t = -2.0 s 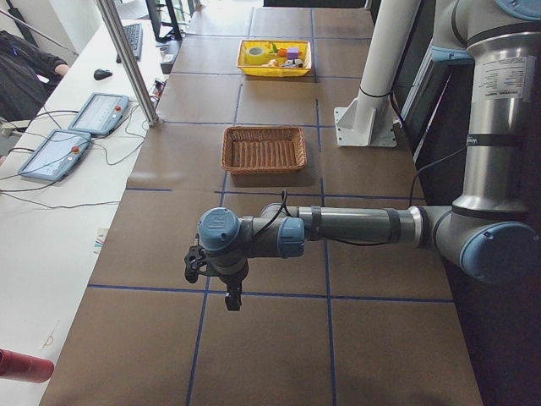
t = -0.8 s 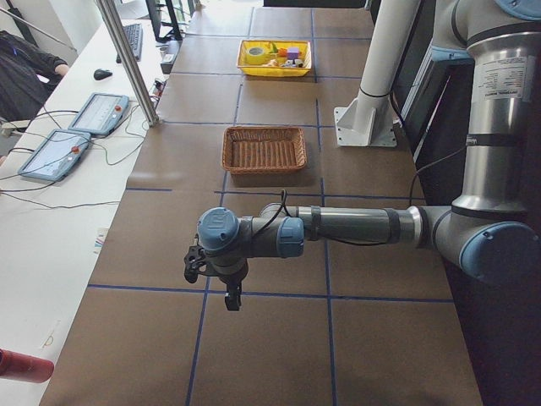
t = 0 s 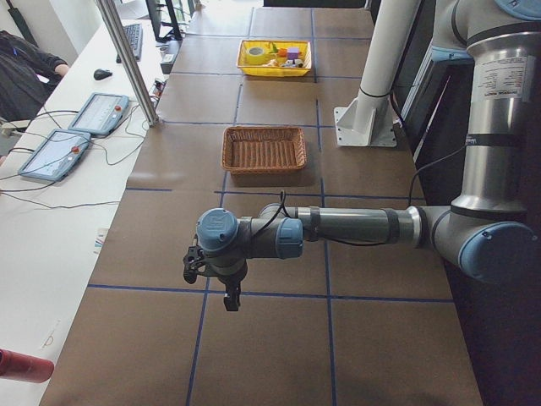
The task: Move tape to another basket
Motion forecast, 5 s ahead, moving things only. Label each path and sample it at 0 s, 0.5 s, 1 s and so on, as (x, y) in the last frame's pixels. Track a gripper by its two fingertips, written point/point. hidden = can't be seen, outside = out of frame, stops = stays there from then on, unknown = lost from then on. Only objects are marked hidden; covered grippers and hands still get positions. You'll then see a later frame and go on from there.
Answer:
robot's right gripper: (279, 5)/(279, 0) (277, 5)/outside (271, 2)/outside (266, 7)/(264, 2) (260, 23)/(260, 19) (260, 41)/(261, 34) (260, 50)/(260, 43) (262, 55)/(261, 48) (262, 57)/(262, 50) (262, 59)/(262, 52) (262, 58)/(262, 54)

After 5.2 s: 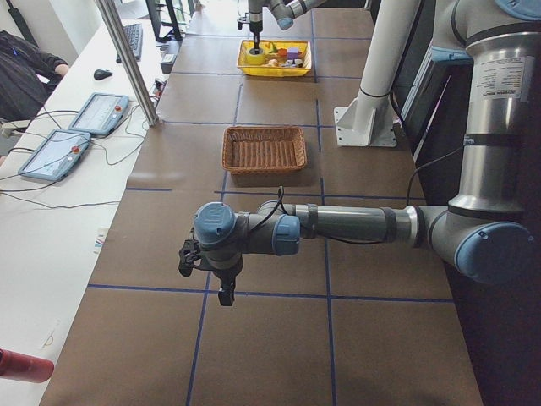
yellow tape roll: (256, 56) (253, 52) (249, 49) (247, 46) (252, 50) (258, 53) (265, 55) (275, 53) (285, 51) (293, 51) (298, 53)
robot's left gripper: (232, 299)/(236, 268) (231, 298)/(236, 267) (228, 292)/(232, 261) (223, 260)/(228, 232) (233, 216)/(232, 190) (245, 174)/(240, 150) (251, 143)/(242, 120) (264, 117)/(254, 95) (274, 88)/(264, 66) (286, 72)/(275, 52) (290, 68)/(279, 49)
robot's right gripper: (261, 56)/(261, 55) (256, 45)/(256, 44) (251, 40)/(252, 39) (253, 54)/(254, 54) (258, 61)/(259, 61) (263, 61)/(264, 62) (269, 64)/(271, 66) (280, 63)/(281, 65) (291, 61)/(292, 64) (303, 65)/(304, 68) (311, 70)/(312, 73)

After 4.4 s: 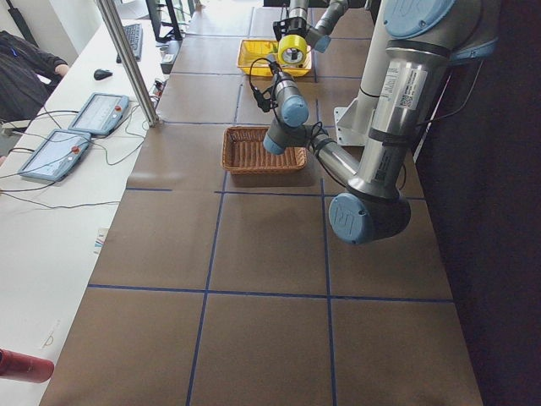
yellow tape roll: (292, 50) (297, 53) (301, 55) (305, 58) (306, 59) (308, 60) (309, 60) (309, 60) (305, 62) (299, 68) hidden
robot's left gripper: (284, 74)/(273, 54) (289, 68)/(278, 49) (293, 67)/(282, 48) (299, 64)/(288, 45) (303, 62)/(292, 43) (305, 61)/(294, 43) (305, 58)/(296, 44) (301, 50)/(301, 49) (301, 50)/(301, 50) (290, 59)/(289, 59) (284, 81)/(284, 81)
robot's right gripper: (300, 63)/(301, 66) (310, 70)/(311, 73) (310, 70)/(311, 74) (309, 71)/(310, 74) (310, 73)/(311, 76) (313, 74)/(314, 77) (313, 74)/(314, 77) (311, 68)/(314, 80) (309, 63)/(314, 80) (304, 63)/(308, 79) (286, 71)/(288, 81)

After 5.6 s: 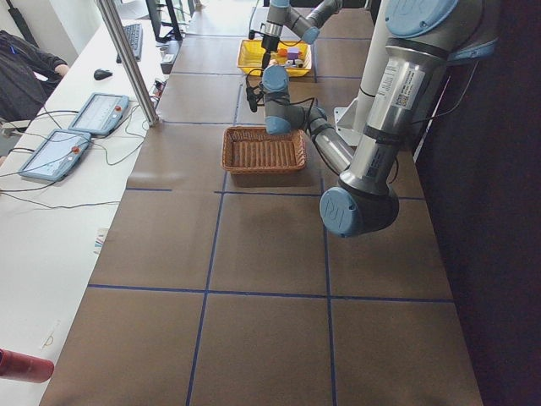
yellow tape roll: hidden (271, 130) (269, 137) (266, 145) (263, 152) stops
robot's left gripper: (276, 105)/(276, 104) (271, 120)/(271, 119) (272, 134)/(272, 134) (268, 142)/(268, 142) (266, 146)/(266, 144) (259, 147)/(263, 133) (249, 153)/(255, 136) (233, 195)/(240, 174) (236, 236)/(241, 210) (242, 259)/(245, 231) (243, 275)/(246, 247)
robot's right gripper: (266, 80)/(267, 78) (260, 76)/(260, 68) (255, 62)/(253, 52) (253, 54)/(251, 45) (253, 53)/(251, 44) (252, 47)/(249, 38) (257, 32)/(254, 25) (269, 16)/(267, 11) (275, 9)/(274, 5) stops

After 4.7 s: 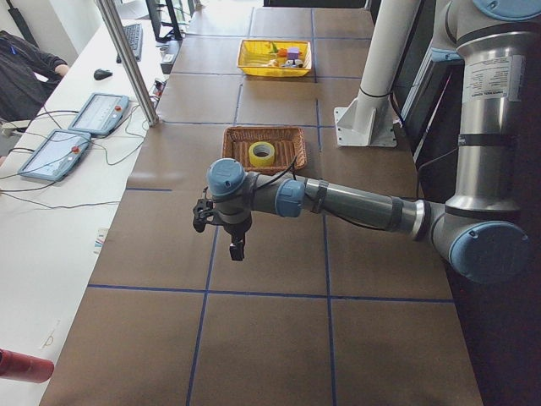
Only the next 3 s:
robot's left gripper: (242, 264)/(245, 236) (242, 284)/(246, 254) (242, 298)/(246, 267) (243, 303)/(246, 272) stops

